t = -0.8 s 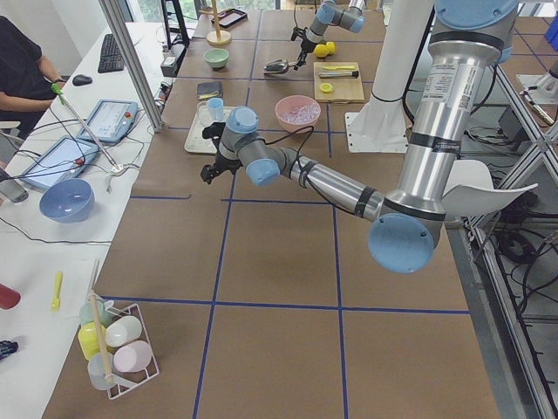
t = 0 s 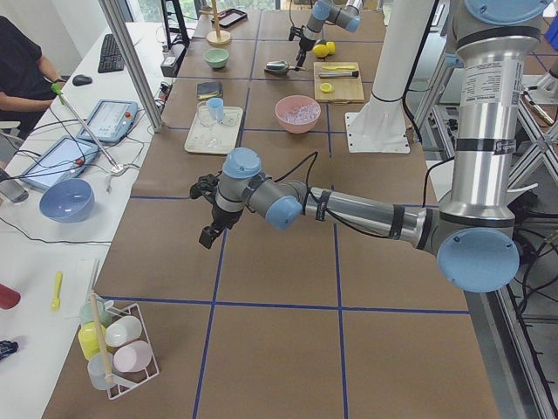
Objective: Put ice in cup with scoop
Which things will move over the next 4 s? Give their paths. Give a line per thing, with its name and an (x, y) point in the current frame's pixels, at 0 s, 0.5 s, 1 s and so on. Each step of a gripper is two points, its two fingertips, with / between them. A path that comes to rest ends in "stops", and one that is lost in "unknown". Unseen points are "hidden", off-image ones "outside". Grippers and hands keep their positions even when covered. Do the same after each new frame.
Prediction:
robot's left gripper: (208, 246)/(228, 228) (215, 263)/(230, 239) (232, 281)/(240, 251) (247, 294)/(254, 264) (249, 290)/(257, 260) (249, 298)/(255, 268) (250, 295)/(255, 264) stops
robot's right gripper: (298, 72)/(299, 63) (290, 48)/(290, 40) (288, 20)/(288, 13) (290, 9)/(288, 1) (289, 8)/(287, 1) (289, 10)/(287, 2) (289, 11)/(288, 3) stops

